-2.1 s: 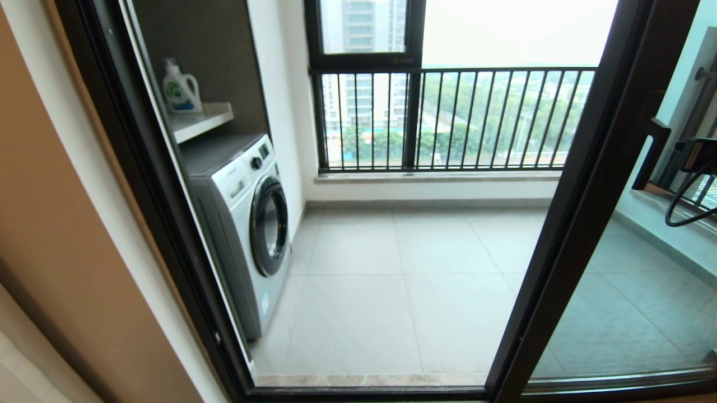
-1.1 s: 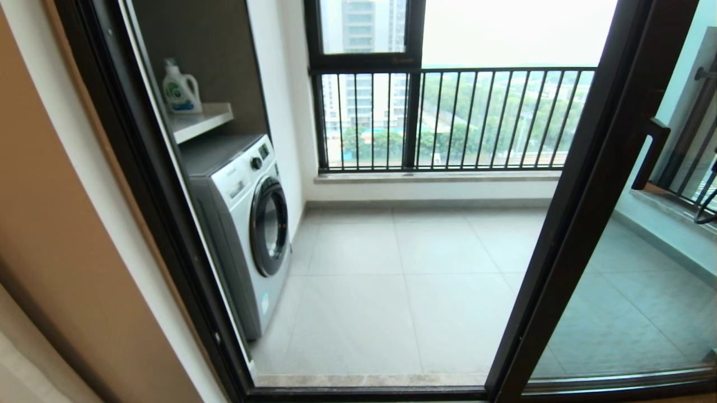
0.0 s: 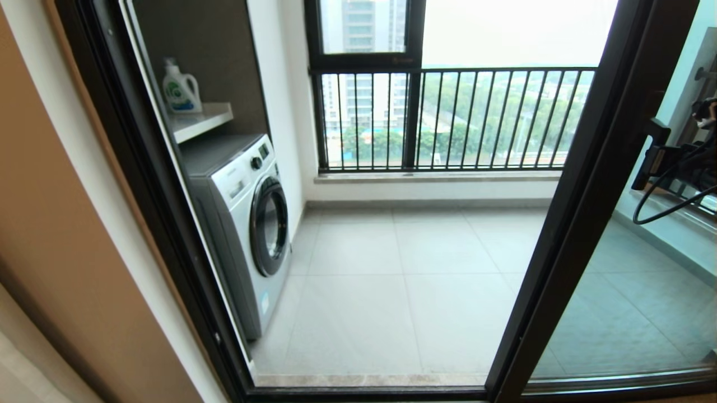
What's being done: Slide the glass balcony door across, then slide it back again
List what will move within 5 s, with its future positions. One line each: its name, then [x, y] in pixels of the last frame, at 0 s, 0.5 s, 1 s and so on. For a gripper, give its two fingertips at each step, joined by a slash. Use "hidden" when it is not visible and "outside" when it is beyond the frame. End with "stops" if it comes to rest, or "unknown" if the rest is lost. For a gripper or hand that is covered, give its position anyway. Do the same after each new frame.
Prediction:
black-framed sliding glass door: [643, 226] [642, 226] [638, 224] [634, 223] [622, 218] [603, 212] [585, 208] [572, 204] [566, 201] stops
robot's right gripper: [635, 143]/[637, 143] [642, 141]/[644, 141] [628, 134]/[630, 134] [607, 133]/[609, 133] [578, 133]/[580, 133] [544, 134]/[546, 134] [543, 133]/[545, 133] [554, 116]/[556, 116] [565, 118]/[567, 117] [587, 112]/[588, 112] [599, 103]/[600, 103]

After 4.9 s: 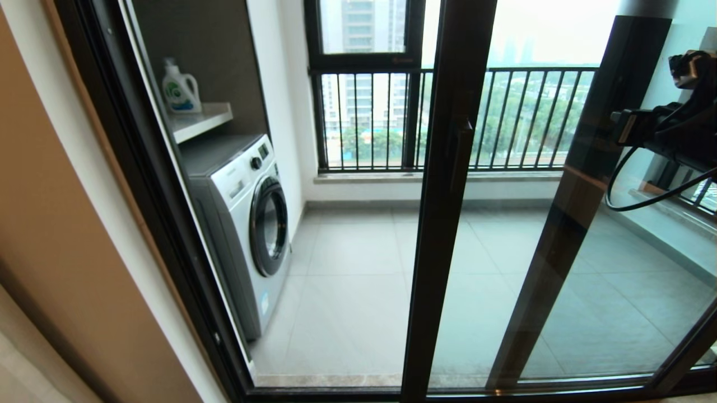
black-framed sliding glass door: [565, 201] [565, 201] [565, 201] [565, 201] [565, 201] [564, 201] [562, 201] [555, 200] [544, 197] [533, 194] [521, 192]
robot's right gripper: [597, 106]/[599, 106] [590, 90]/[592, 90] [547, 93]/[549, 93] [510, 106]/[511, 106] [472, 113]/[473, 113] [456, 118]/[458, 118] [441, 122]/[443, 122] [428, 124]/[429, 123] [410, 128]/[411, 128] [382, 120]/[384, 120] [352, 126]/[354, 125]

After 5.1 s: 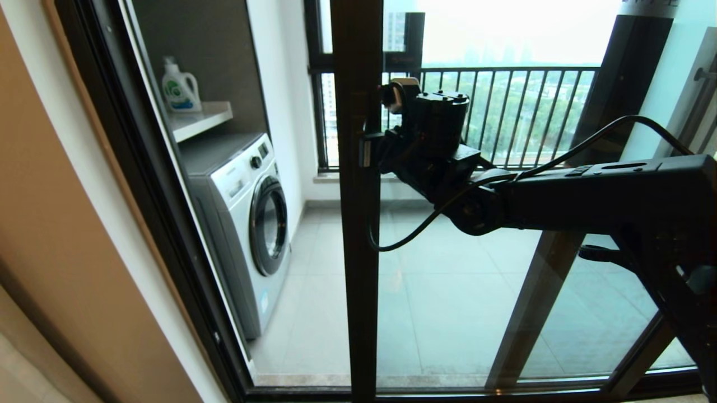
black-framed sliding glass door: [520, 191] [513, 190] [506, 189] stops
robot's right gripper: [349, 125]/[351, 124] [333, 128]/[335, 127] [318, 138]/[320, 138] [329, 133]/[331, 132] [357, 146]/[358, 146] [478, 108]/[480, 108] outside outside outside outside outside

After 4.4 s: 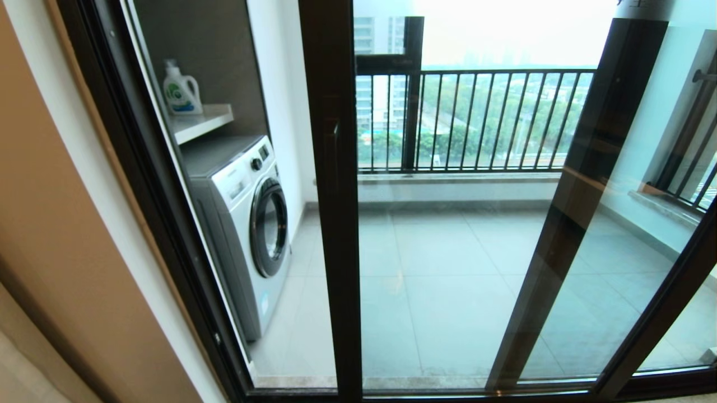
robot's left gripper: outside outside outside outside outside outside [118, 215]/[120, 215] [224, 135]/[225, 135] [287, 141]/[288, 141] [348, 129]/[350, 129] [366, 130]/[368, 130]

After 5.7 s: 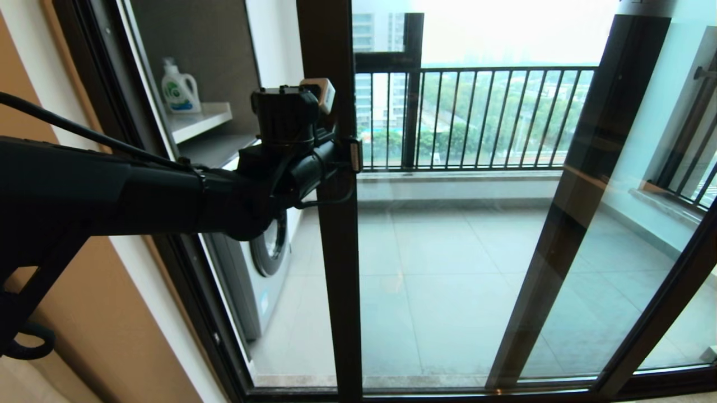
black-framed sliding glass door: [504, 189] [500, 189] [488, 187] [474, 185] [459, 184] [444, 184] [430, 184] [418, 184] [415, 184] [412, 184] [400, 184]
robot's left gripper: [352, 131]/[354, 131] [328, 131]/[330, 131] [309, 137]/[310, 137] [284, 138]/[286, 138] [251, 139]/[253, 139] [215, 134]/[217, 134] [210, 133]/[212, 133] [206, 138]/[208, 138] [179, 134]/[180, 134] [170, 130]/[171, 130] [154, 134]/[155, 133]

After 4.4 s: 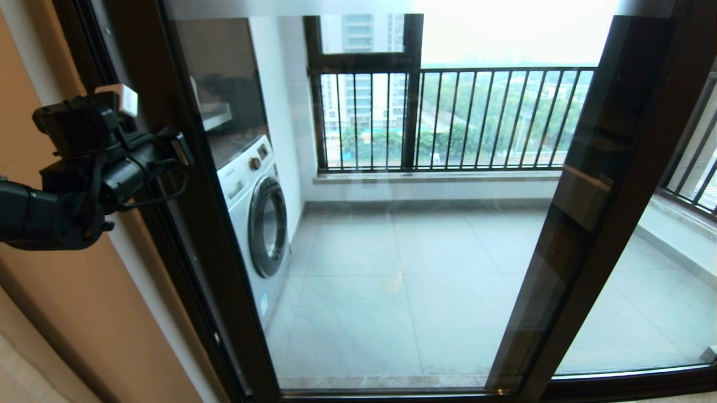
black-framed sliding glass door: [414, 184] [403, 184] [391, 185] stops
robot's left gripper: [171, 129]/[173, 129] [157, 133]/[159, 133] [148, 137]/[149, 136] [134, 134]/[136, 134] [129, 135]/[131, 135] [126, 135]/[128, 135] [102, 129]/[104, 129] [98, 147]/[100, 147] [117, 160]/[119, 160] [142, 161]/[144, 161] [163, 155]/[165, 155]

